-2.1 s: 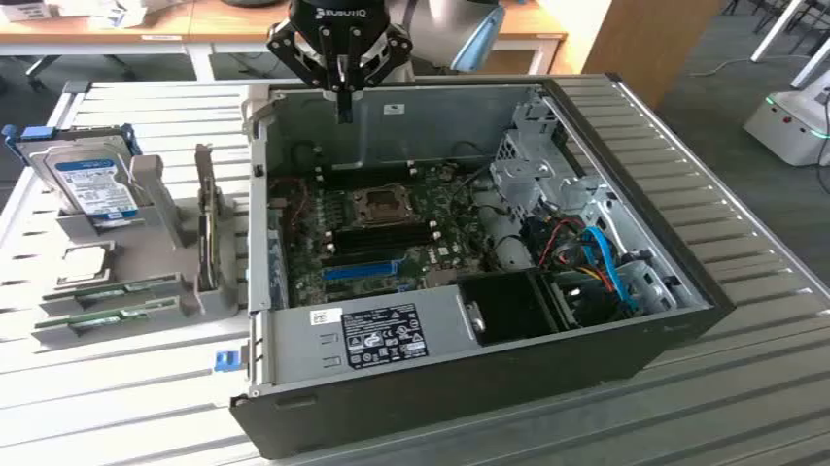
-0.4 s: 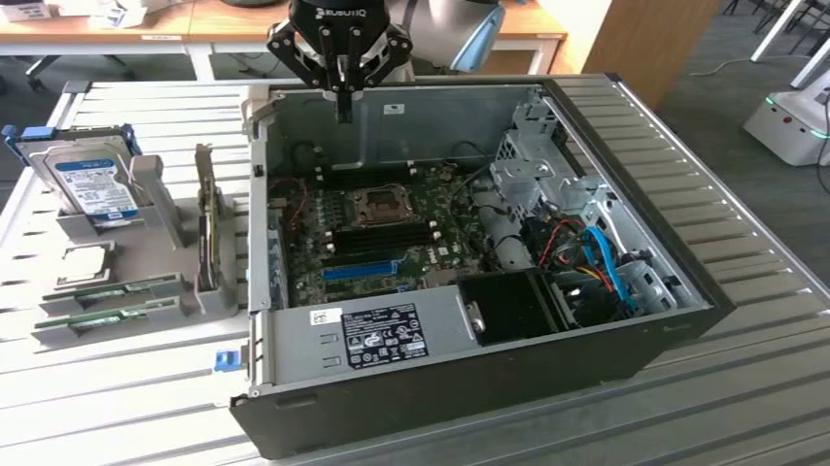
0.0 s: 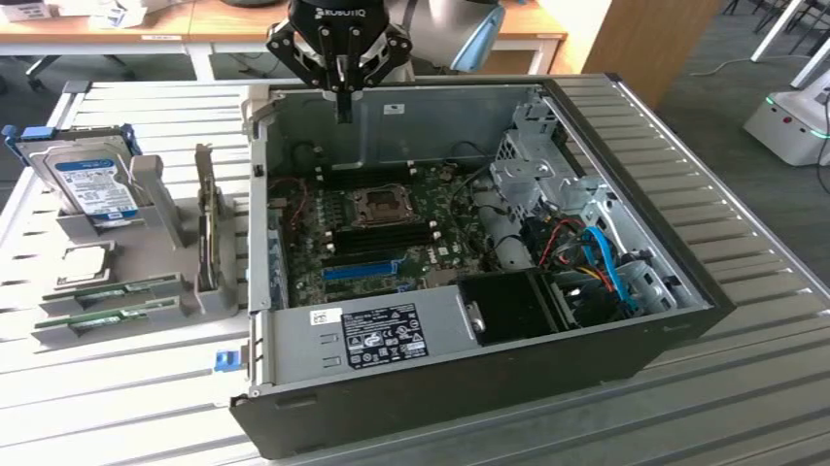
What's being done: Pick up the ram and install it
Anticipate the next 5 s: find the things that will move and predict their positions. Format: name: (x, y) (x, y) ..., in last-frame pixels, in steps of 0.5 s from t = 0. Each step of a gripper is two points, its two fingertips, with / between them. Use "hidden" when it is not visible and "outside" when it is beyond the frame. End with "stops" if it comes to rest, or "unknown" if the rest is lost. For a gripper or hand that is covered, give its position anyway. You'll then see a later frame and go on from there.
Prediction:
black robot gripper: (341, 122)/(349, 122) (330, 123)/(338, 123) (318, 123)/(326, 123) (305, 124)/(313, 124) (289, 126)/(297, 126) (274, 127)/(282, 127) (258, 128)/(266, 128) (243, 129)/(251, 129) (228, 130)/(236, 130) (214, 132)/(222, 131) (199, 133)/(208, 132)

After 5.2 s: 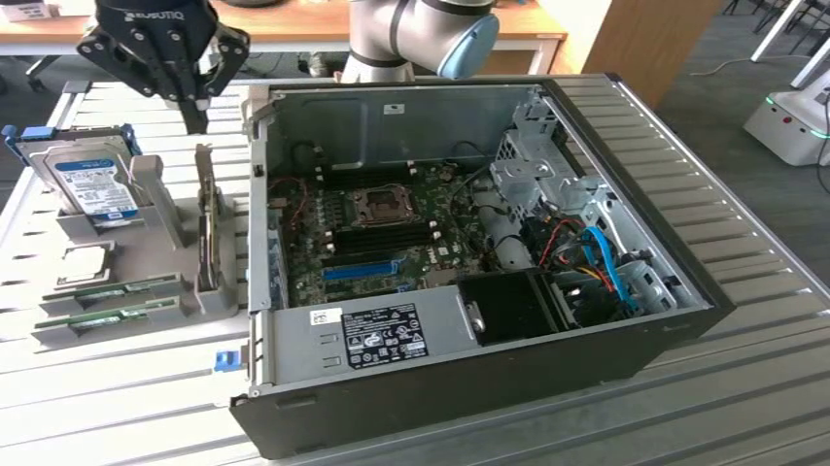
black robot gripper: (193, 133)/(202, 132) (179, 134)/(188, 133) (165, 136)/(174, 134) (151, 137)/(160, 135) (137, 137)/(147, 137) (125, 139)/(135, 138) (112, 140)/(122, 139) (96, 141)/(107, 140) (79, 143)/(90, 141) (65, 144)/(77, 142) (58, 144)/(70, 142)

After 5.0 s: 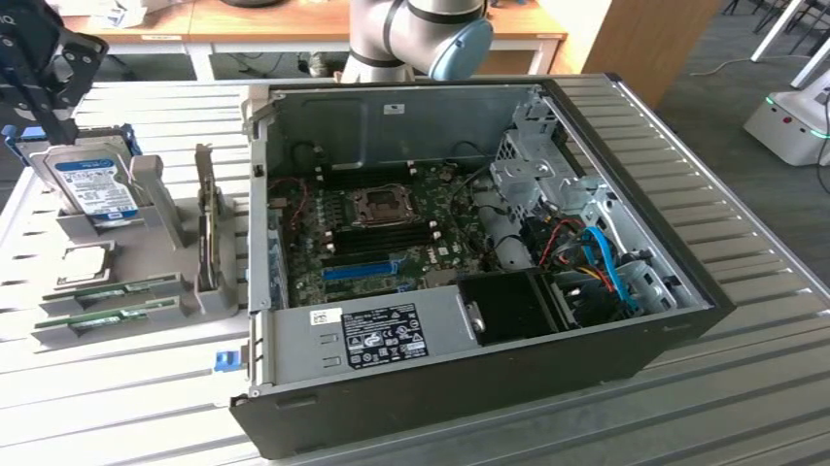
black robot gripper: (58, 144)/(70, 142) (54, 144)/(66, 143) (49, 145)/(60, 144) (41, 145)/(52, 144) (38, 147)/(50, 145) (37, 149)/(49, 148) (36, 151)/(48, 150) (35, 155)/(47, 153) stops

